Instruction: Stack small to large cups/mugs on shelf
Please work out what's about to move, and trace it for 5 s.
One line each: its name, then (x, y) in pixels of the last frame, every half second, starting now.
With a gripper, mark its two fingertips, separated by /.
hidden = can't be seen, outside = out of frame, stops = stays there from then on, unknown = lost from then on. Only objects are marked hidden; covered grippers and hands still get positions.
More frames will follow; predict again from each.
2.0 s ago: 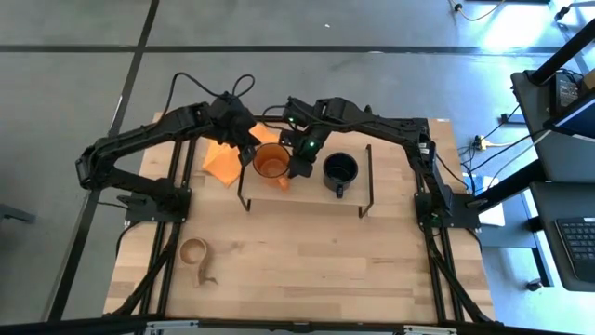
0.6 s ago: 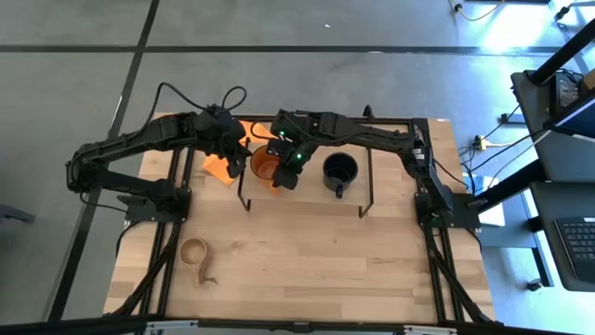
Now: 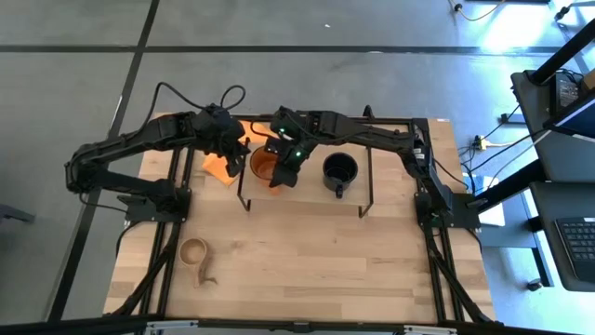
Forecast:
robot's right gripper: (270, 188)/(270, 188) (283, 191)/(283, 191) (273, 189)/(273, 189) (270, 188)/(270, 187) (277, 193)/(277, 193) (274, 188)/(274, 188) (271, 187)/(271, 186) (269, 186)/(269, 186) (272, 193)/(272, 193) (270, 192)/(270, 192) (277, 194)/(277, 194)

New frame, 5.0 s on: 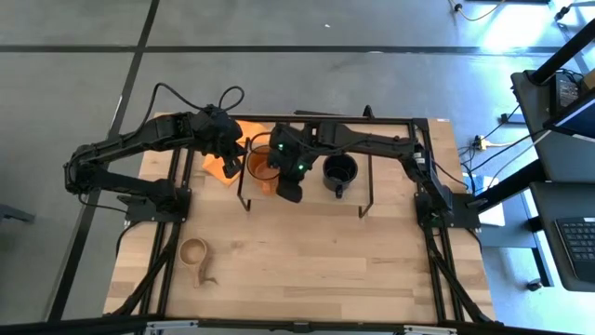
dark blue mug: (340, 172) (340, 172) (340, 172) (340, 172) (340, 172) (339, 173) (334, 175) (328, 177) (321, 178) (315, 178) (311, 176)
robot's left gripper: (247, 152)/(247, 152) (247, 153)/(247, 153) (247, 153)/(247, 153) (248, 153)/(248, 153) (256, 151)/(256, 151) (288, 146)/(288, 146) (308, 159)/(308, 159) (306, 163)/(306, 163) (299, 163)/(299, 163) stops
robot's right gripper: (277, 194)/(277, 194) (271, 188)/(271, 188) (269, 187)/(269, 187) (273, 183)/(273, 181) (332, 139)/(334, 136) (368, 146)/(370, 145) (359, 163)/(360, 163) (343, 177)/(344, 176) (335, 180)/(335, 180) (328, 196)/(329, 195) (321, 189)/(321, 189)

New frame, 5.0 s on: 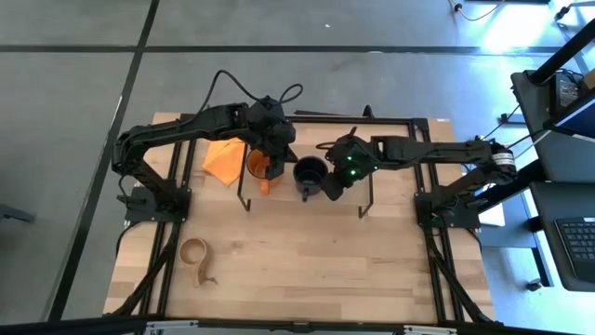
dark blue mug: (311, 176) (305, 171) stops
wooden cup with long handle: (196, 258) (196, 258) (196, 258) (196, 258) (196, 258) (196, 258) (202, 257) (228, 256) (234, 258) (240, 257) (253, 256)
robot's left gripper: (297, 161)/(297, 161) (296, 162)/(296, 162) (289, 156)/(289, 156) (235, 176)/(235, 176) (226, 241)/(226, 241) (192, 248)/(192, 248) (201, 253)/(201, 253) (245, 257)/(245, 257) (241, 250)/(241, 250) (205, 256)/(205, 256) (239, 256)/(239, 256)
robot's right gripper: (321, 189)/(321, 189) (316, 181)/(317, 180) (316, 188)/(316, 187) (294, 193)/(294, 192) (286, 179)/(286, 178) (289, 195)/(289, 194) (289, 194)/(289, 193) (288, 183)/(288, 183) (289, 184)/(289, 183) (290, 183)/(290, 183) (290, 176)/(290, 175)

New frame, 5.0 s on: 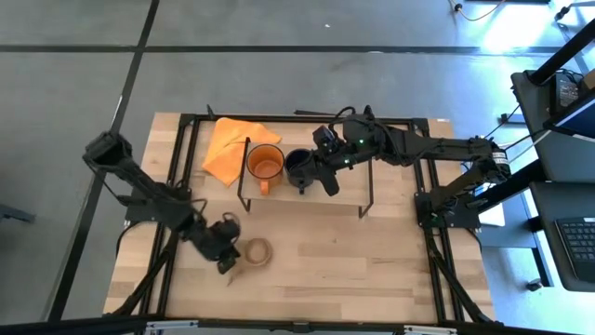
wooden cup with long handle: (253, 256) (279, 253) stops
robot's left gripper: (239, 256)/(239, 256) (267, 250)/(267, 250) (263, 259)/(263, 259) (262, 249)/(262, 249) (244, 225)/(244, 225) (214, 239)/(214, 239) (205, 242)/(205, 242) (203, 240)/(203, 240) (202, 241)/(202, 241) stops
robot's right gripper: (290, 176)/(290, 175) (291, 191)/(291, 190) (315, 215)/(315, 214) (315, 233)/(317, 228) (306, 253)/(311, 247) (283, 253)/(291, 250) (280, 246)/(288, 244) (292, 248)/(300, 246) (293, 256)/(300, 254) (296, 255)/(300, 254) (296, 242)/(297, 241)

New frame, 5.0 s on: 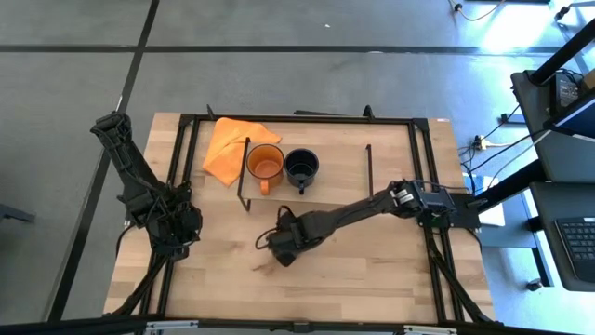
wooden cup with long handle: (281, 254) (288, 256) (308, 258) (322, 247) (341, 215) (356, 187) (353, 178) (347, 176) (341, 173) (337, 171) (335, 170)
robot's right gripper: (296, 242)/(297, 241) (291, 238)/(292, 236) (316, 241)/(317, 239) (340, 242)/(341, 241) (365, 207)/(367, 206) (367, 172)/(368, 170) (355, 157)/(355, 156) (345, 161)/(345, 159) (340, 155)/(340, 153) (337, 156)/(337, 154) (332, 155)/(332, 151)

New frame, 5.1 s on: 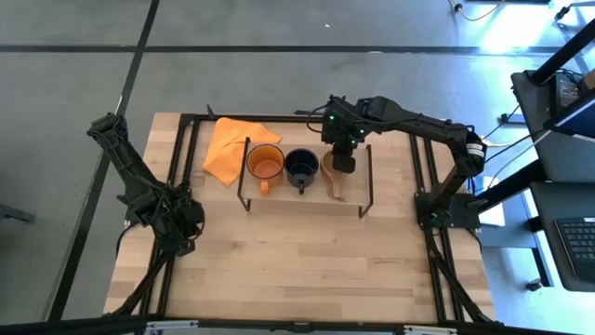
robot's left gripper: (201, 234)/(201, 234) (201, 234)/(201, 234) (203, 232)/(203, 232) (221, 224)/(221, 224) (185, 169)/(185, 169) (175, 147)/(175, 147) (182, 152)/(182, 152) (183, 153)/(183, 153) (170, 129)/(170, 129) (193, 141)/(193, 141) (201, 154)/(201, 154)
robot's right gripper: (332, 155)/(332, 151) (333, 155)/(334, 151) (333, 130)/(335, 126) (338, 138)/(335, 134) (332, 211)/(328, 206) (387, 182)/(383, 177) (420, 175)/(417, 170) (429, 188)/(426, 183) (427, 191)/(424, 186) (418, 194)/(415, 189) (405, 199)/(402, 194)

